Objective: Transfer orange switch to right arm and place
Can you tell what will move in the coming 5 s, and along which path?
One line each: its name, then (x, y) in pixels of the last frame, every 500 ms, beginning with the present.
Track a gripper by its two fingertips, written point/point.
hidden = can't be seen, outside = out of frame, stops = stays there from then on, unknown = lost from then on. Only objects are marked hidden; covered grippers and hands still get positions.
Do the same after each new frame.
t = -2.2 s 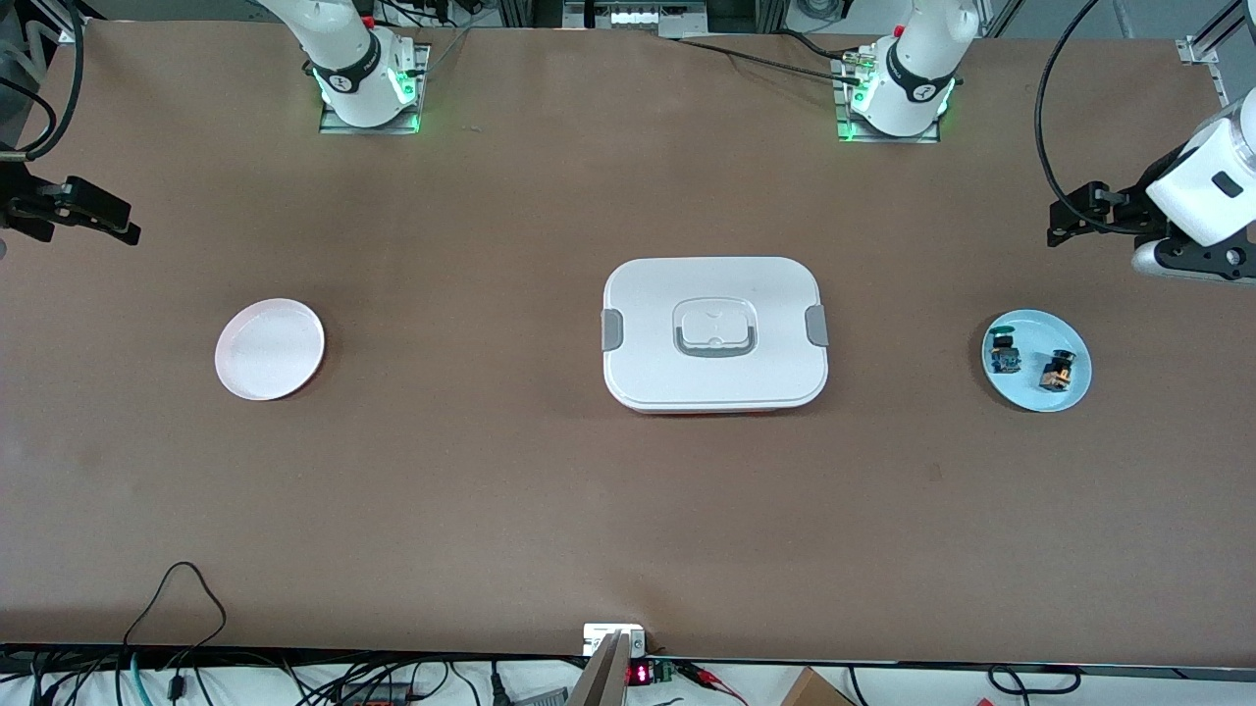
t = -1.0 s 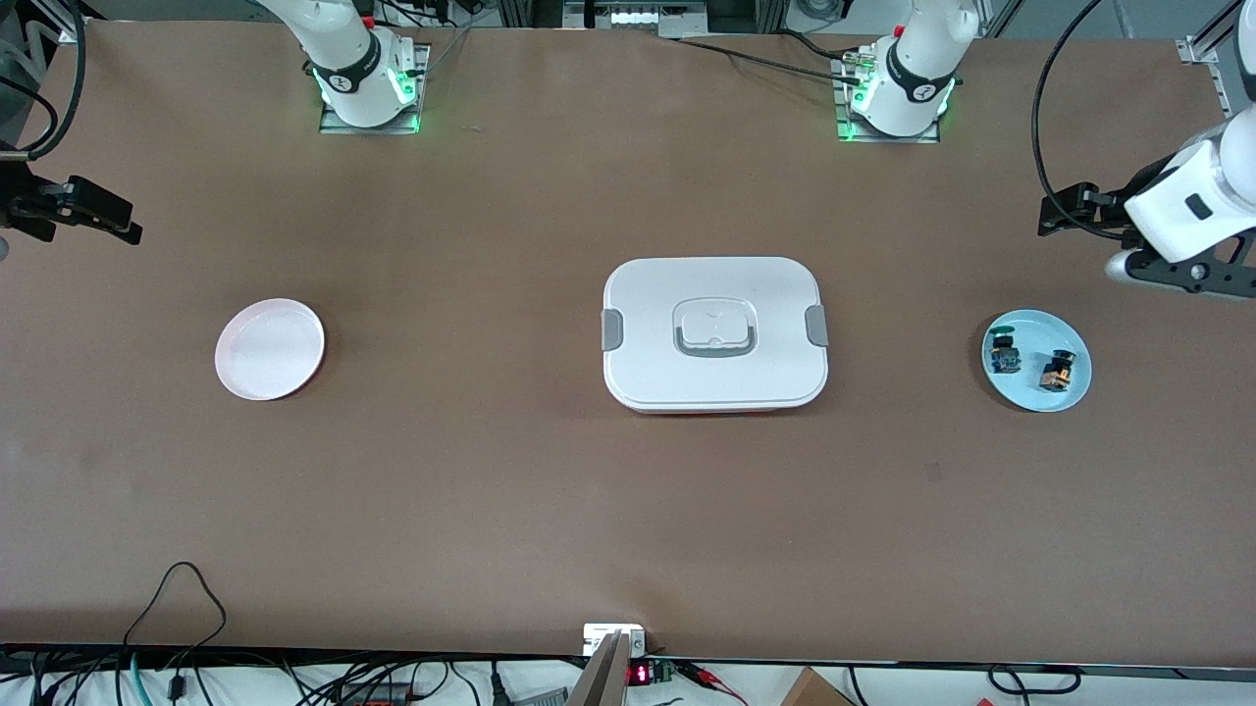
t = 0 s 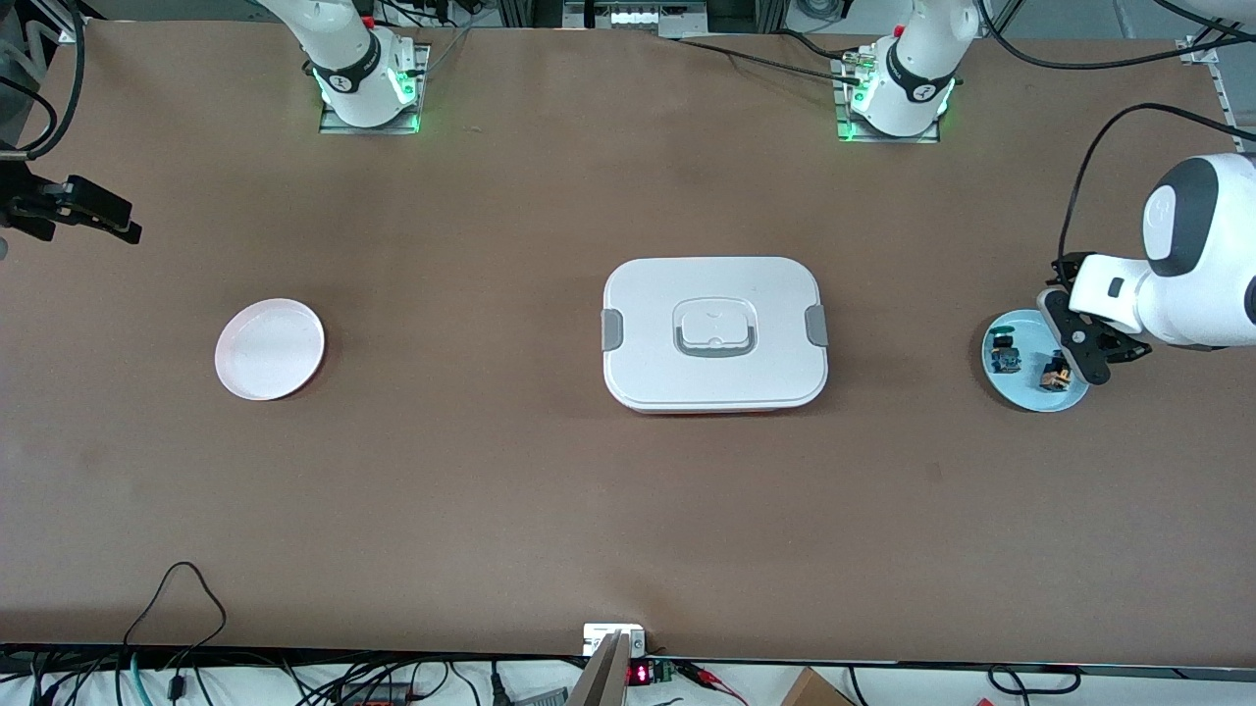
orange and black switch: (1058, 371) (1058, 371) (1058, 371) (1058, 371) (1058, 371) (1058, 371) (1058, 371) (1058, 371) (1058, 371) (1067, 364) (986, 327)
robot's left gripper: (1054, 283)/(1083, 337) (1075, 321)/(1072, 378) (1077, 337)/(1060, 387) (1080, 338)/(1064, 385) (1070, 341)/(1055, 388) (1068, 344)/(1054, 391) (1063, 350)/(1049, 392) (1057, 356)/(1045, 389) (1058, 359)/(1045, 392) (1066, 346)/(1054, 385) (992, 301)/(983, 347)
robot's right gripper: (57, 237)/(135, 240) (57, 237)/(135, 239) (57, 237)/(135, 239) (57, 237)/(135, 239) (57, 237)/(135, 239) (57, 237)/(135, 239) (57, 237)/(136, 239) (58, 237)/(136, 239) (63, 241)/(140, 244) (74, 243)/(149, 244) (183, 251)/(239, 239)

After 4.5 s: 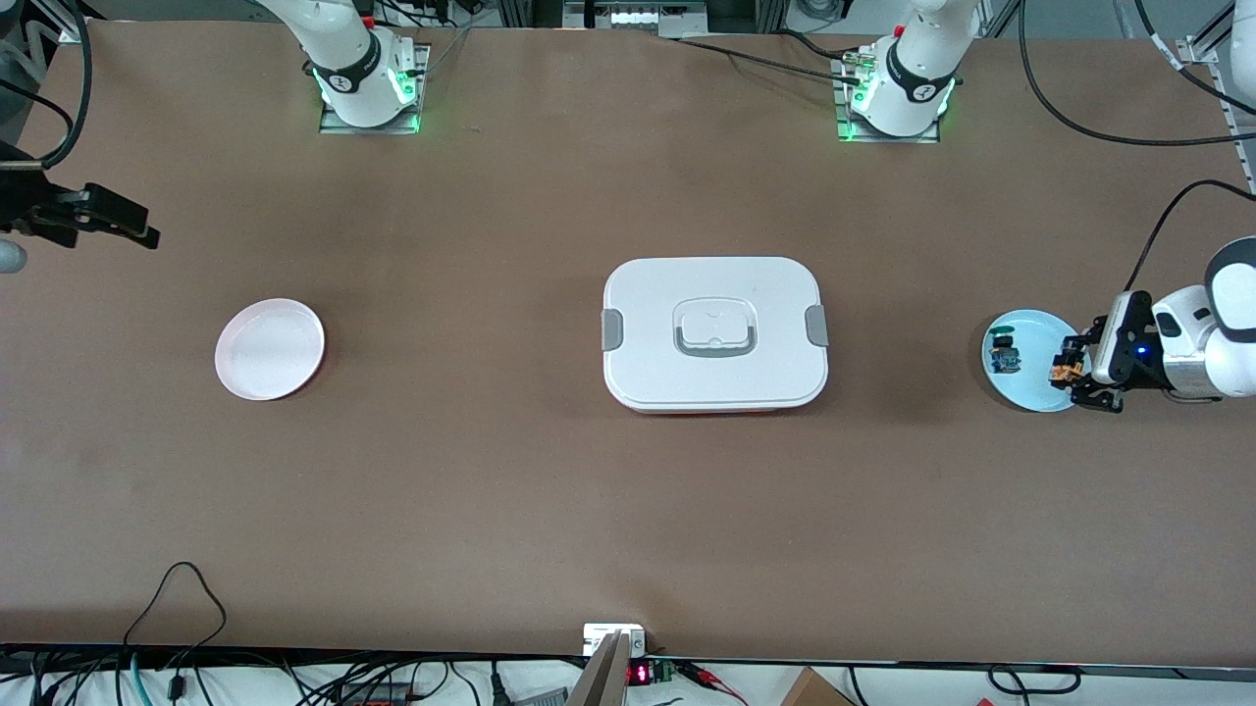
orange and black switch: (1068, 363) (978, 323) (806, 298) (631, 270) (497, 230) (487, 233) stops
robot's left gripper: (1067, 344)/(1055, 383) (978, 296)/(968, 343) (802, 244)/(785, 300) (608, 237)/(600, 299) (484, 191)/(486, 253) (475, 200)/(479, 262) stops
robot's right gripper: (80, 243)/(154, 244) (192, 252)/(246, 239) (291, 261)/(312, 245) (357, 261)/(352, 242) (401, 254)/(383, 257) (448, 233)/(435, 249) (475, 230)/(466, 244) (486, 232)/(477, 233) (488, 237)/(478, 237) (497, 238)/(485, 239) (506, 237)/(501, 236)

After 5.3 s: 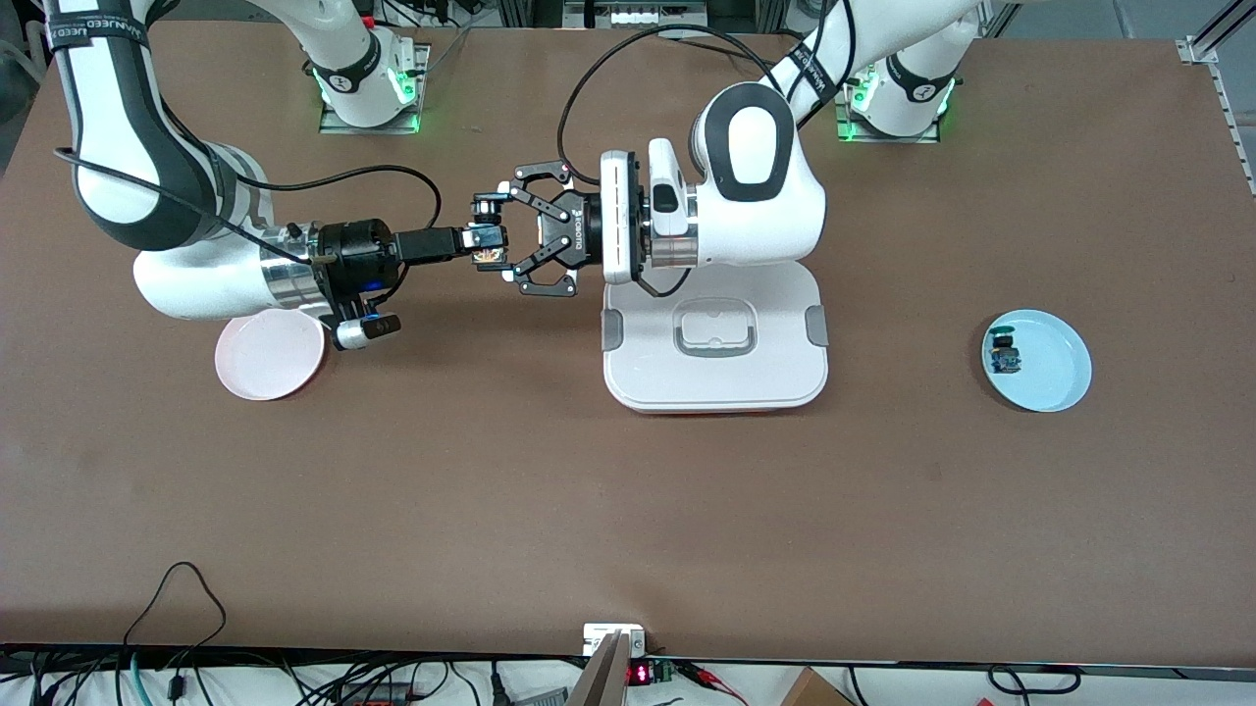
orange and black switch: (487, 233) (485, 233) (462, 233) (439, 233) (364, 236) (297, 247) (275, 273) (261, 301) (247, 330) (252, 342) (263, 347)
robot's left gripper: (476, 206)/(479, 267) (481, 200)/(485, 275) (495, 213)/(501, 295) (608, 280)/(613, 367) (814, 327)/(810, 408) (966, 375)/(979, 454) (1060, 368)/(1095, 443) (1123, 300)/(1187, 366) (1087, 271)/(1162, 323) (1050, 233)/(1132, 264) (1054, 254)/(1130, 273)
robot's right gripper: (507, 237)/(503, 236) (506, 237)/(502, 235) (501, 243)/(497, 242) (464, 241)/(461, 239) (374, 245)/(377, 239) (303, 254)/(314, 244) (259, 287)/(274, 274) (238, 332)/(249, 314) (246, 347)/(255, 329) (248, 361)/(257, 343) (261, 364)/(268, 347)

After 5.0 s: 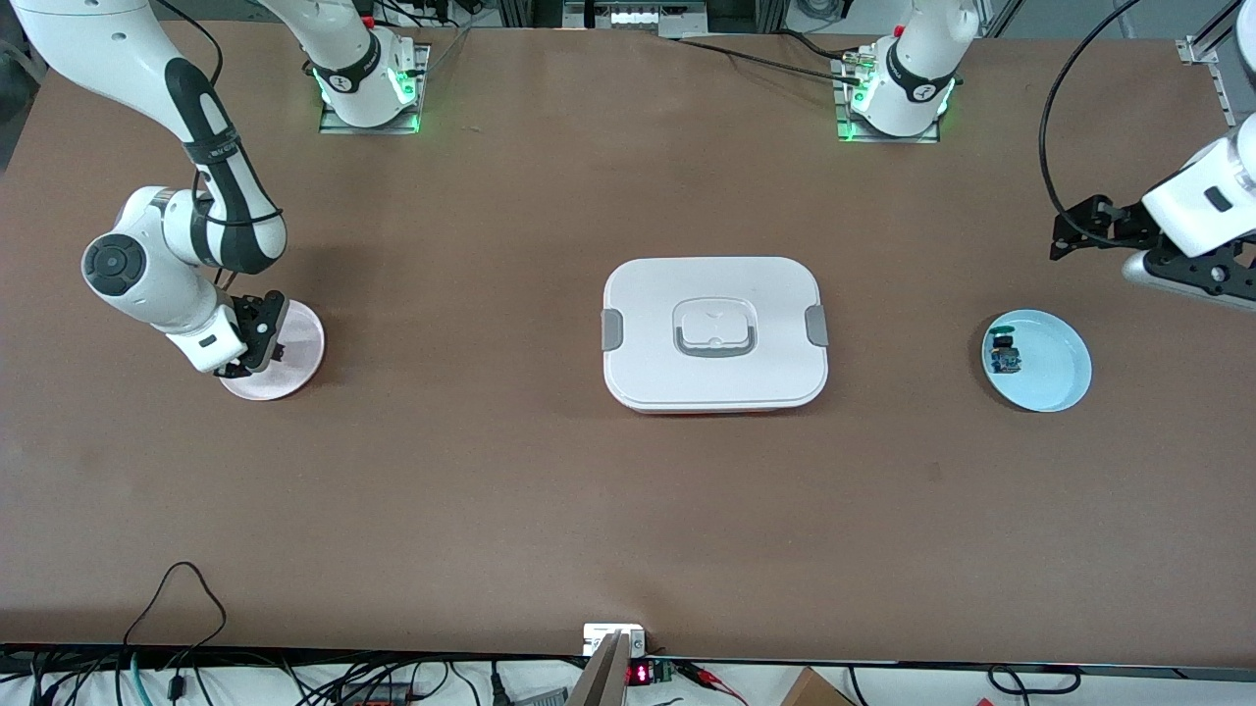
robot's left gripper: (1053, 255)/(1129, 274) (1040, 271)/(1114, 281) (1041, 273)/(1117, 291) (1070, 249)/(1150, 254) (1071, 239)/(1150, 237) stops
robot's right gripper: (262, 364)/(268, 346) (270, 357)/(276, 340) (270, 358)/(279, 332) (233, 379)/(255, 331) (190, 380)/(231, 332) (187, 355)/(245, 331) (199, 296)/(260, 296) (93, 264)/(168, 268) (69, 261)/(143, 268) (61, 241)/(136, 247) (64, 237)/(139, 242)

